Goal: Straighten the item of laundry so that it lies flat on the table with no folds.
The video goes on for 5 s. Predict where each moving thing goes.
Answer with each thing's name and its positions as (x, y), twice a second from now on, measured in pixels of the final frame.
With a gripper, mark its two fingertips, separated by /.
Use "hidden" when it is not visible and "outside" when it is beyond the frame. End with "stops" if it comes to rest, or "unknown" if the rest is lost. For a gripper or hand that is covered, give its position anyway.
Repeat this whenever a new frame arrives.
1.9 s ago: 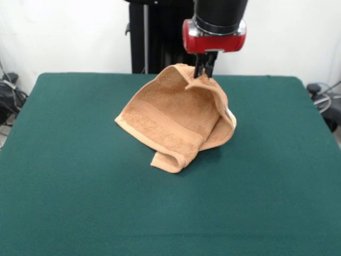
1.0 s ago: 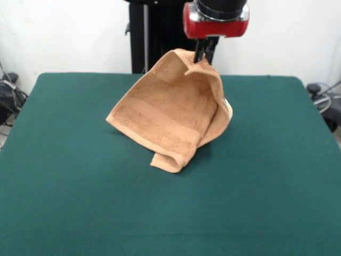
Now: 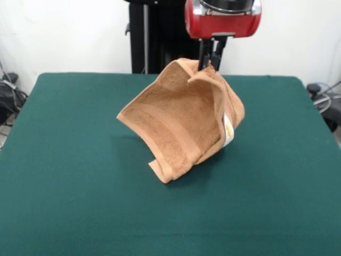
orange towel: (183, 116) (184, 119) (178, 116) (163, 110) (155, 107) (143, 99) (145, 95) (140, 88) (137, 85) (134, 84) (140, 94)
gripper: (209, 71)/(209, 71) (207, 73)/(207, 73) (195, 64)/(195, 64) (184, 48)/(184, 48) (171, 40)/(171, 40) (168, 24)/(168, 24) (168, 3)/(168, 3) outside outside outside outside

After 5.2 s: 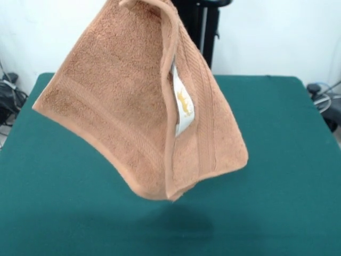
orange towel: (143, 98) (143, 112) (145, 116) (158, 125) (158, 128) (157, 129) (160, 130) (163, 130) (164, 136) (163, 146) (163, 147)
gripper: outside (160, 7)/(160, 7) (167, 13)/(167, 13) (172, 35)/(172, 35) (180, 47)/(180, 47) (173, 48)/(173, 48) (173, 47)/(173, 47) (177, 44)/(177, 44) (184, 29)/(164, 33) (184, 25)/(162, 28) (190, 34)/(168, 39)

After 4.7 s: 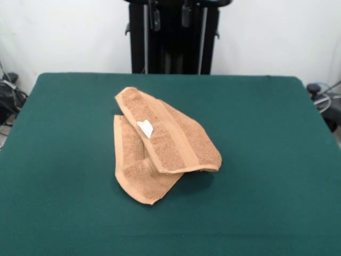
gripper: (184, 25)/(162, 28) (195, 43)/(174, 47) (215, 79)/(195, 86) (215, 94)/(196, 102) (211, 99)/(194, 107) (221, 85)/(203, 93) (242, 70)/(223, 78) (231, 69)/(212, 76) (217, 65)/(198, 71) (201, 62)/(182, 67) (197, 65)/(178, 69)

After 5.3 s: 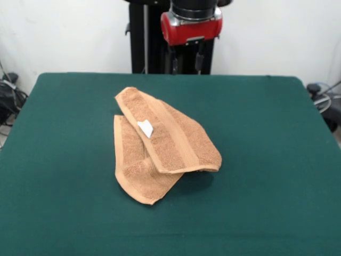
gripper: (197, 68)/(179, 73) (192, 71)/(174, 75) (197, 69)/(179, 73) (212, 68)/(195, 72) (222, 64)/(205, 67) (227, 60)/(209, 63) (219, 59)/(201, 62) (222, 57)/(204, 60) (230, 56)/(213, 59) (243, 52)/(226, 55) (235, 54)/(218, 56)

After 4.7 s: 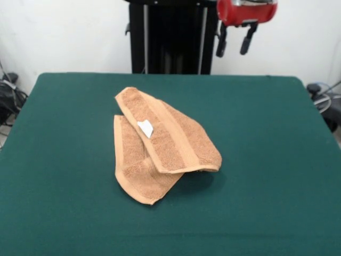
gripper: (241, 53)/(225, 55) (232, 54)/(215, 57) (220, 55)/(202, 57) (219, 55)/(201, 57) (219, 54)/(201, 56) (221, 53)/(203, 55) (221, 53)/(202, 55) (218, 53)/(200, 55) (217, 55)/(198, 57) (207, 66)/(187, 67) (173, 88)/(150, 88)

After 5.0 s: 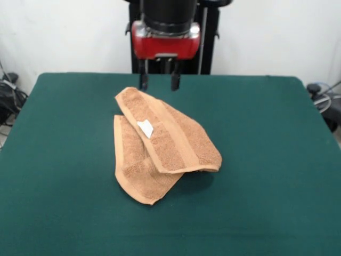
orange towel: (163, 147) (163, 147) (163, 147) (163, 147) (161, 148) (161, 149) (161, 148) (163, 144) (187, 141) (198, 144) (202, 154)
gripper: (174, 86)/(152, 87) (160, 115)/(139, 116) (172, 131)/(152, 134) (178, 141)/(160, 145) (176, 149)/(158, 153) (169, 154)/(169, 154) (169, 154)/(169, 154) (183, 139)/(183, 139) (233, 100)/(233, 100) (244, 93)/(244, 93) (259, 104)/(243, 107)

